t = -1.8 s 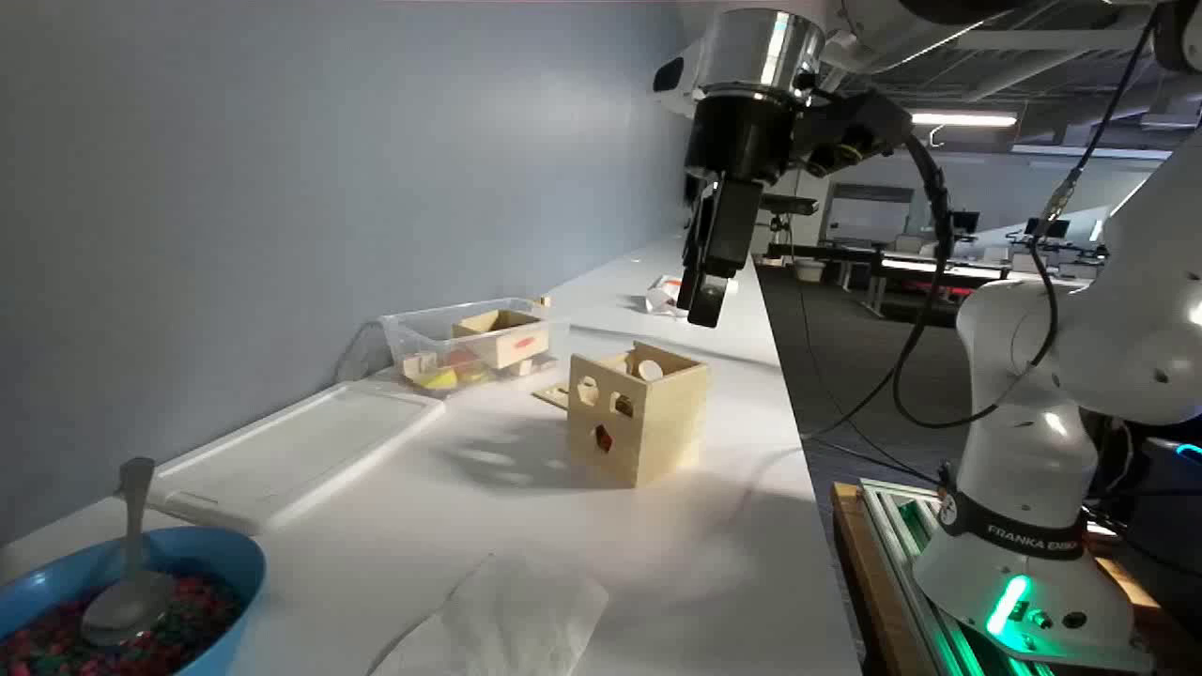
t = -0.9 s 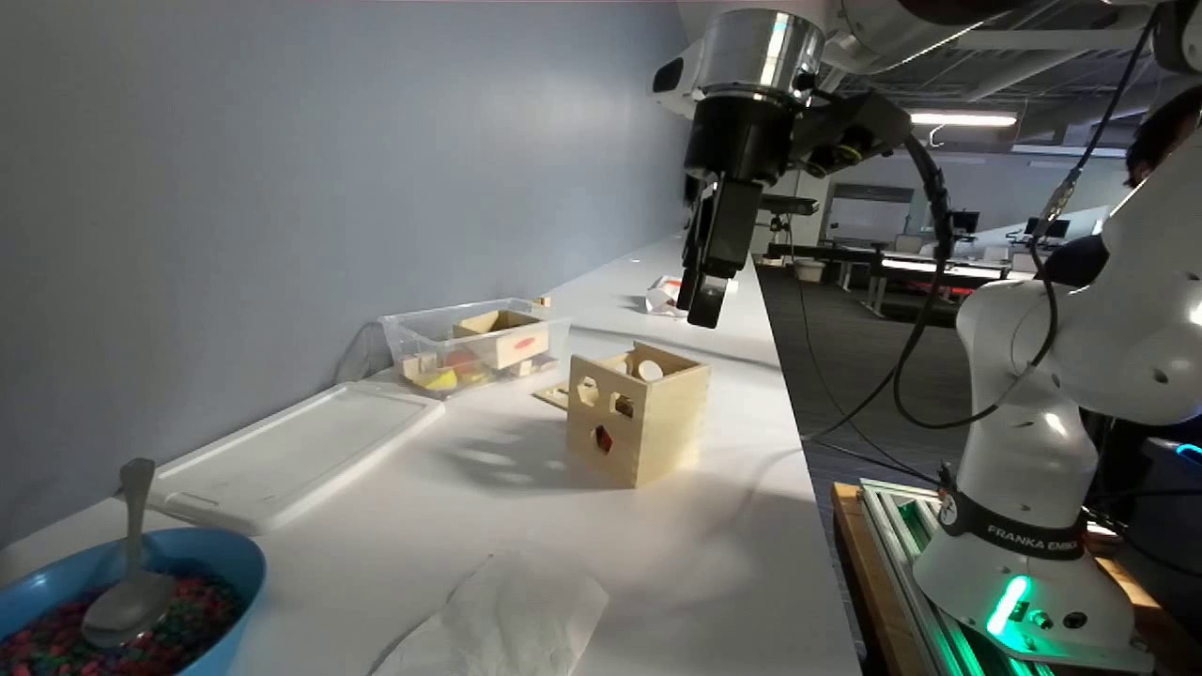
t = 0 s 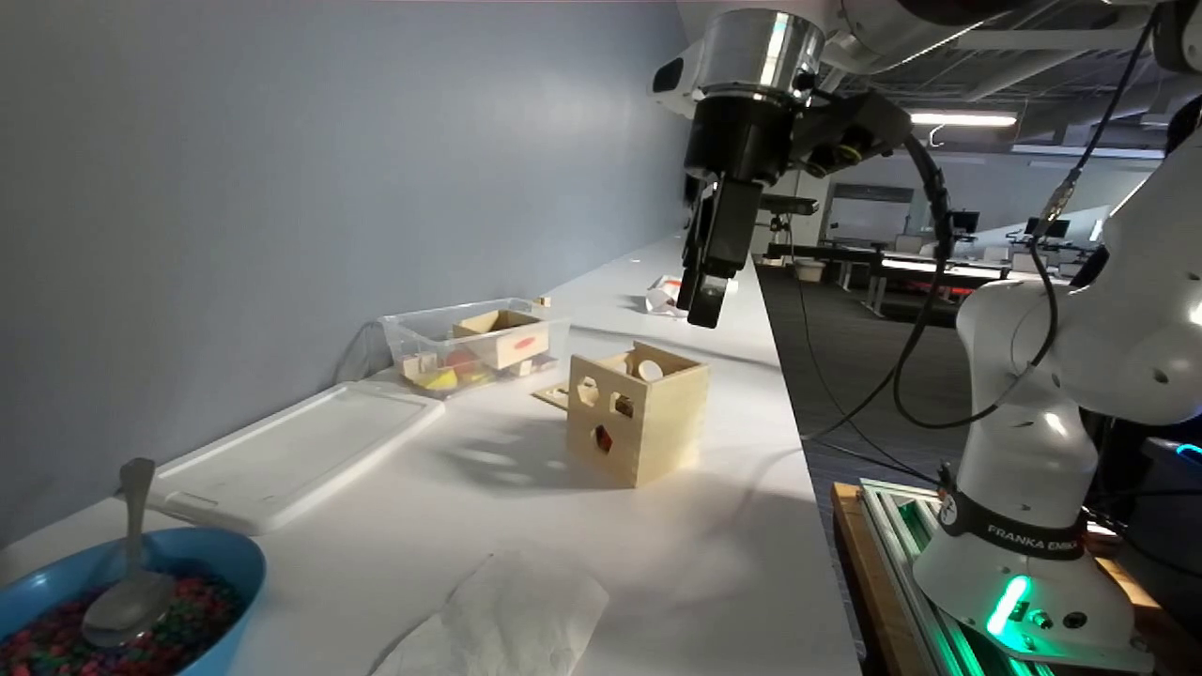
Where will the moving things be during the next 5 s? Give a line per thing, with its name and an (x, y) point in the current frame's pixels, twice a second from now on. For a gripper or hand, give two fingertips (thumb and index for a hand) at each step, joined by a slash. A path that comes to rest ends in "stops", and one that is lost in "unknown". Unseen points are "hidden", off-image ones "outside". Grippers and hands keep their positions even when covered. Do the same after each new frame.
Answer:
human hand: outside (945, 344)/(939, 357) outside outside (945, 355)/(933, 370) (899, 390)/(891, 409) outside outside outside (950, 361)/(941, 376) (918, 351)/(907, 364)
gripper: (685, 308)/(695, 322) (659, 288)/(671, 299) (671, 280)/(701, 288) (677, 274)/(707, 283) (680, 280)/(714, 290) (668, 288)/(697, 298) (623, 287)/(643, 303) (603, 298)/(621, 315) (573, 342)/(591, 359) (569, 347)/(587, 365) (553, 350)/(569, 369)

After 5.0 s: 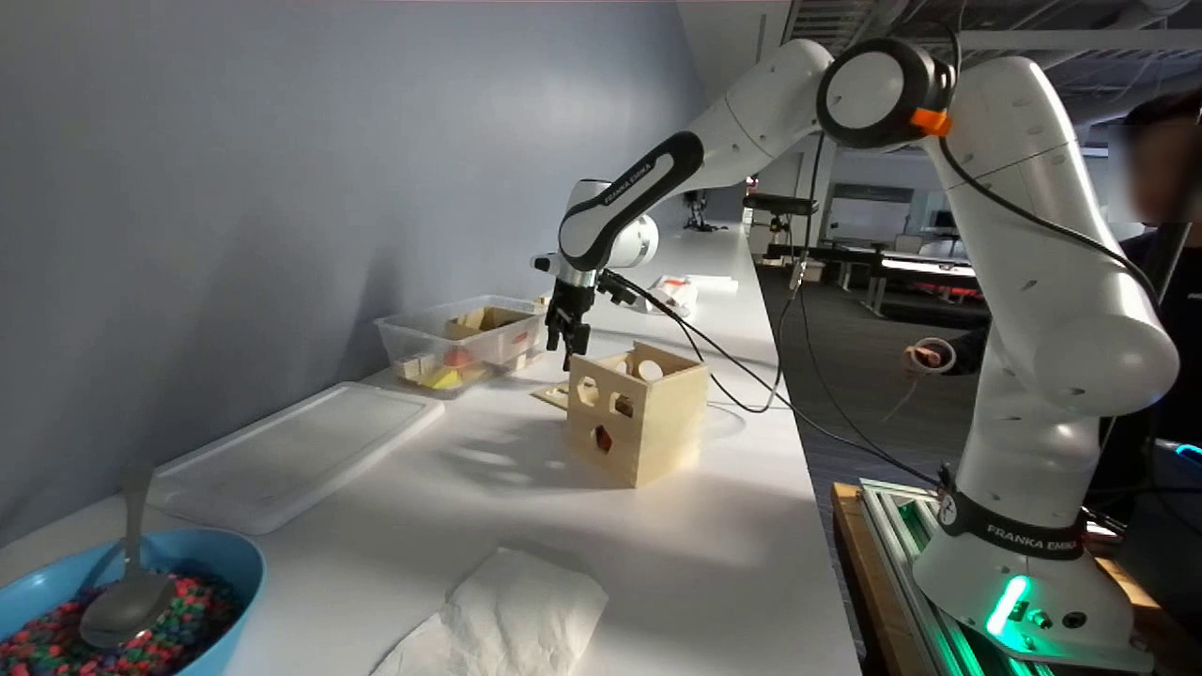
human hand: (918, 351)/(907, 364) (966, 356)/(956, 371) (971, 339)/(960, 352) (982, 330)/(975, 343) (982, 329)/(977, 344) outside outside outside outside (965, 304)/(956, 317) outside
gripper: (553, 350)/(569, 369) (541, 347)/(565, 363) (538, 364)/(567, 377) (544, 366)/(573, 379) (545, 365)/(575, 379) (552, 372)/(581, 386) (553, 374)/(572, 386) (557, 377)/(565, 381) (572, 373)/(580, 377) (603, 359)/(611, 361) (573, 360)/(589, 371)

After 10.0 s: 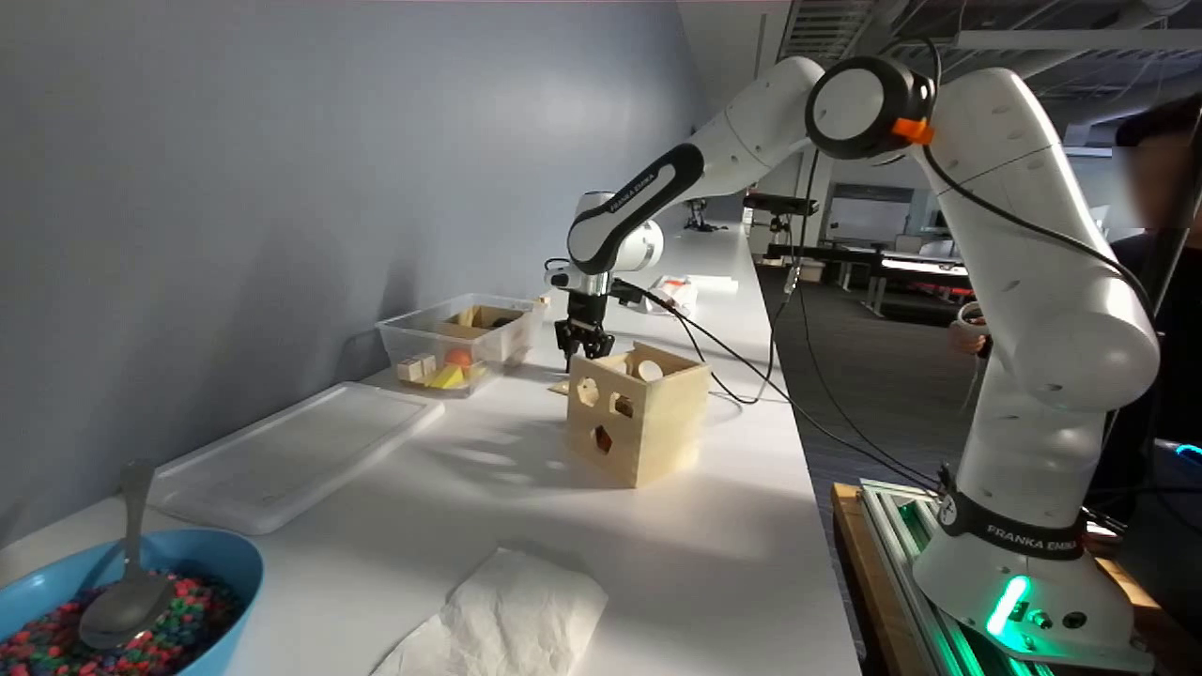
flat wooden lid: (586, 392) (585, 387) (595, 360) (588, 347) (572, 338) (565, 335) (565, 336) (558, 332) (562, 340) (572, 349) (572, 345)
gripper: (573, 371)/(588, 378) (578, 374)/(586, 376) (589, 347)/(596, 350) (581, 335)/(587, 337) (562, 322)/(569, 325) (562, 323)/(568, 326) (561, 323)/(567, 326) (550, 317)/(557, 320) (554, 323)/(562, 326) stops

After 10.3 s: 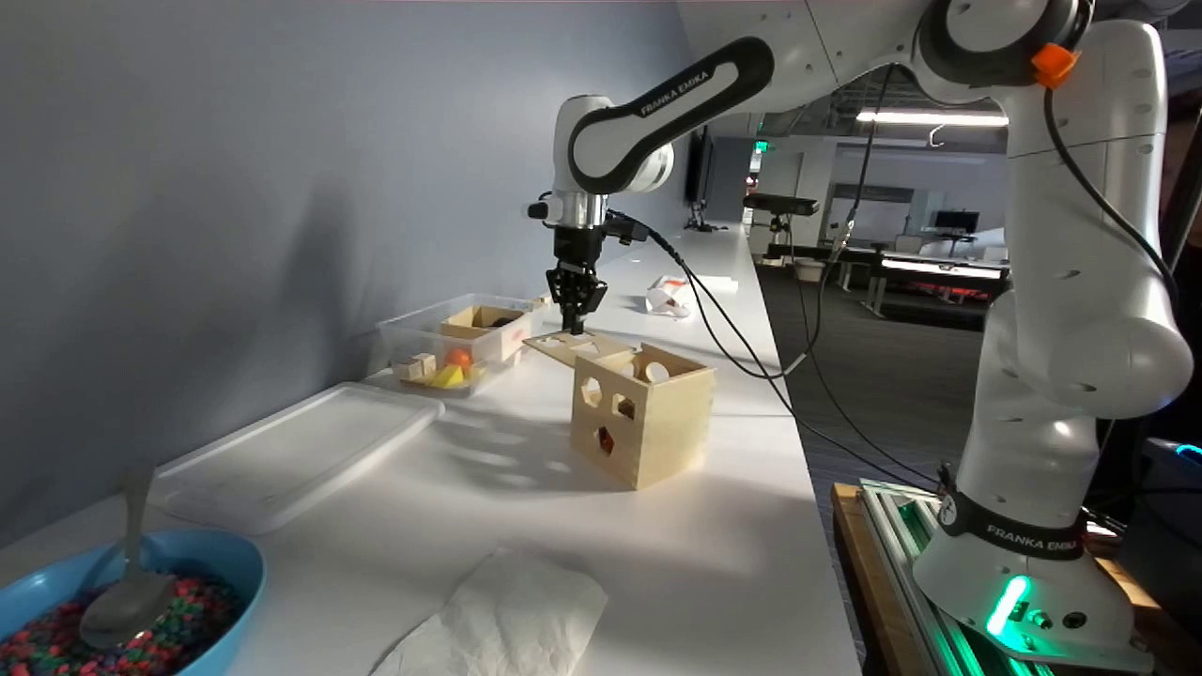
gripper: (570, 329)/(577, 332) (570, 328)/(577, 332) (571, 327)/(578, 330) (567, 323)/(574, 326) (560, 326)/(568, 330) (572, 331)/(580, 334) (572, 332)/(580, 336) (572, 334)/(580, 337) (574, 332)/(580, 336) (592, 323)/(597, 327) (592, 317)/(597, 322)

